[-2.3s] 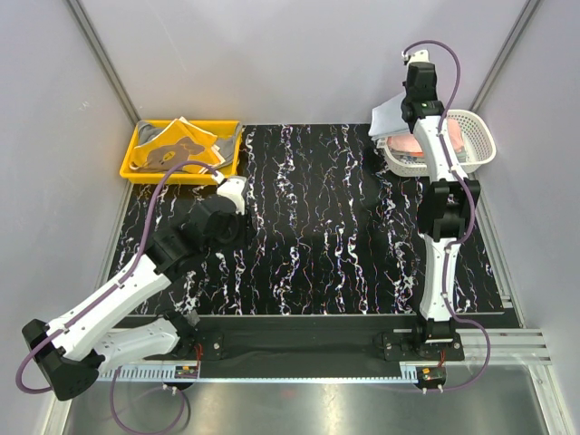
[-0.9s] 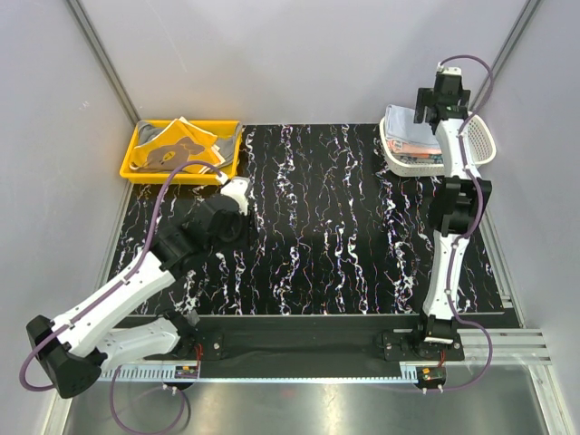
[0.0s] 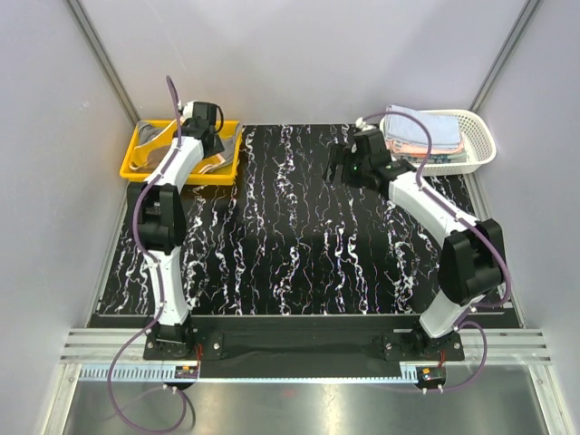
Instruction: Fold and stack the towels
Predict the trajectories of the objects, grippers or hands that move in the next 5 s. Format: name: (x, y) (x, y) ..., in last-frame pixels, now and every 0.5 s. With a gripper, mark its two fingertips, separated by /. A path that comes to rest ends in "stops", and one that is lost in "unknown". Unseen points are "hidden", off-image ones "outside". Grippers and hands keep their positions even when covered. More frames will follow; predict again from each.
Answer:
yellow and brown bear towel: (176, 150) (176, 150) (176, 150) (186, 146) (243, 165) (302, 236) (309, 250) (313, 260) (313, 260) (316, 261) (320, 263)
robot's left gripper: (197, 157)/(212, 151) (197, 163)/(207, 159) (204, 166)/(205, 165) (201, 129)/(201, 129) (270, 136)/(270, 136) (324, 257)/(325, 257) (289, 223)/(306, 224) (256, 204)/(271, 201) (260, 197)/(274, 194) (263, 196)/(278, 193) (279, 194)/(293, 191)
robot's right gripper: (325, 178)/(351, 181) (322, 181)/(348, 184) (321, 182)/(347, 185) (321, 181)/(347, 184) (332, 172)/(360, 176) (351, 181)/(380, 187) (339, 202)/(362, 206) (322, 195)/(339, 198) (329, 199)/(329, 199) (337, 181)/(337, 181) (345, 194)/(345, 194)

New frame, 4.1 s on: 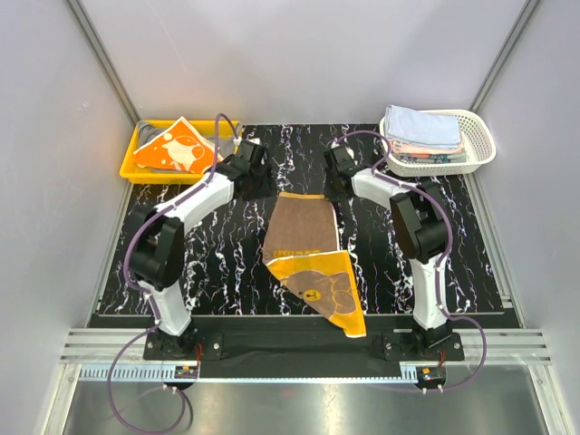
yellow and brown bear towel: (313, 260) (317, 262) (321, 263) (325, 266) (327, 268) (327, 268) (327, 268) (327, 268) (323, 257) (314, 224) (307, 215)
robot's left gripper: (260, 196)/(275, 193) (266, 194)/(281, 191) (279, 193)/(294, 190) (269, 193)/(284, 189) (269, 204)/(287, 202) (280, 211)/(299, 216) (284, 216)/(302, 223) (286, 224)/(298, 229) (281, 214)/(281, 214) (256, 175)/(256, 175) (239, 173)/(239, 173)
robot's right gripper: (331, 199)/(331, 199) (342, 175)/(342, 175) (328, 201)/(328, 201) (323, 264)/(323, 264) (334, 255)/(334, 255) (334, 255)/(334, 255) (335, 255)/(335, 255) (335, 254)/(335, 254) (346, 237)/(346, 237) (367, 171)/(367, 171) (374, 156)/(374, 156)

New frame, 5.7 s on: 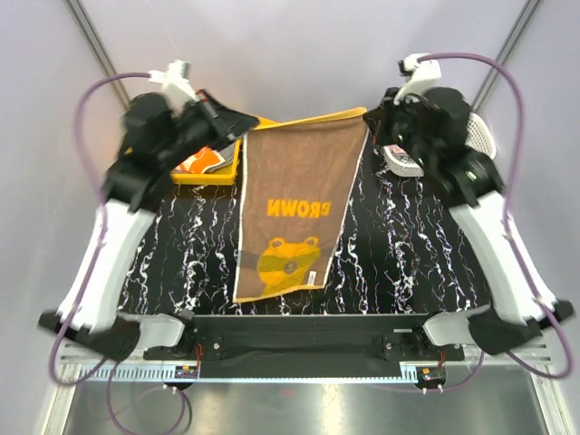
yellow and brown bear towel: (295, 205) (297, 202) (296, 209) (296, 218) (295, 223) (295, 225) (296, 226) (296, 227) stops
robot's left gripper: (256, 118)/(256, 118) (270, 139)/(270, 139) (269, 149)/(269, 149) (258, 189)/(258, 189) (256, 213)/(256, 213) (256, 230)/(256, 230) (257, 240)/(257, 240) (256, 233)/(256, 233) (255, 245)/(255, 245) (249, 252)/(255, 249) (245, 225)/(255, 221)
robot's right gripper: (366, 114)/(366, 114) (342, 150)/(342, 150) (345, 151)/(345, 151) (335, 192)/(335, 192) (335, 212)/(335, 212) (334, 227)/(334, 227) (334, 237)/(334, 237) (336, 232)/(336, 232) (333, 245)/(333, 245) (335, 247)/(342, 248) (334, 216)/(342, 217)

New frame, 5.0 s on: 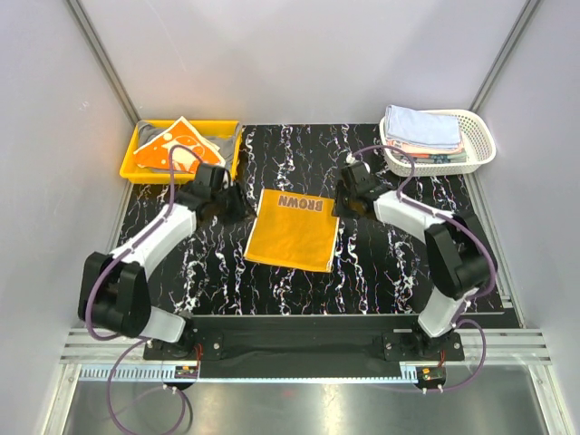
yellow and brown bear towel: (294, 231) (294, 229) (294, 227) (294, 227) (294, 227) (294, 227) (294, 227) (294, 225) (294, 223) stops
robot's left gripper: (246, 219)/(256, 215) (255, 201)/(266, 199) (254, 201)/(266, 198) (242, 195)/(255, 192) (243, 198)/(257, 195) (246, 196)/(262, 192) (248, 194)/(262, 192) (254, 190)/(262, 188) (262, 188)/(262, 188) (258, 176)/(258, 176) (254, 190)/(254, 190)
robot's right gripper: (334, 213)/(342, 214) (340, 203)/(348, 204) (336, 190)/(344, 192) (338, 190)/(346, 191) (337, 191)/(345, 192) (332, 195)/(340, 196) (332, 195)/(340, 195) (334, 193)/(336, 193) (334, 191)/(334, 191) (334, 183)/(334, 183) (335, 190)/(335, 190)

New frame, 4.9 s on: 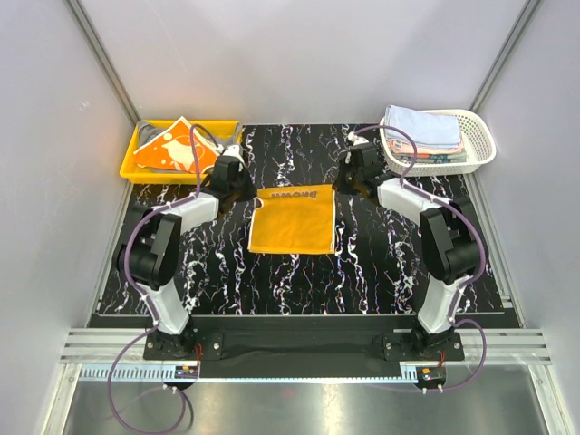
robot's left gripper: (255, 189)/(255, 189) (254, 181)/(257, 180) (256, 179)/(262, 178) (261, 190)/(264, 189) (257, 192)/(263, 190) (254, 185)/(265, 178) (259, 195)/(270, 185) (261, 192)/(270, 182) (262, 192)/(271, 182) (262, 189)/(267, 184) (261, 191)/(264, 188)
robot's right gripper: (334, 186)/(334, 186) (334, 188)/(334, 188) (330, 181)/(330, 181) (330, 182)/(330, 182) (327, 185)/(327, 185) (324, 198)/(324, 198) (324, 203)/(324, 203) (325, 205)/(325, 205) (325, 208)/(325, 208) stops

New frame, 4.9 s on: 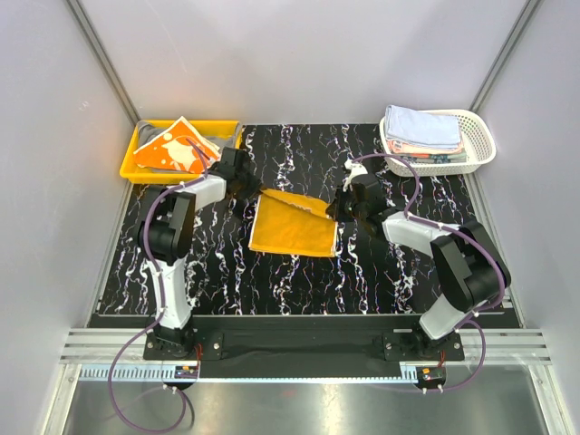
yellow and brown bear towel: (294, 224) (294, 226) (295, 231) (296, 235) (297, 235) (297, 233) (297, 235) (296, 238) stops
robot's left gripper: (262, 191)/(264, 188) (261, 195)/(261, 195) (264, 205)/(264, 205) (262, 223)/(262, 223) (261, 215)/(261, 215) (263, 197)/(263, 197) (258, 228)/(258, 228) (257, 235)/(257, 235) (256, 243)/(257, 242) (253, 224)/(257, 221) (262, 226)/(264, 225)
robot's right gripper: (328, 210)/(328, 210) (330, 208)/(330, 208) (336, 216)/(336, 216) (341, 230)/(341, 230) (341, 228)/(341, 228) (341, 213)/(341, 213) (339, 242)/(339, 242) (337, 248)/(337, 248) (335, 258)/(335, 258) (337, 242)/(341, 242) (325, 246)/(328, 247)

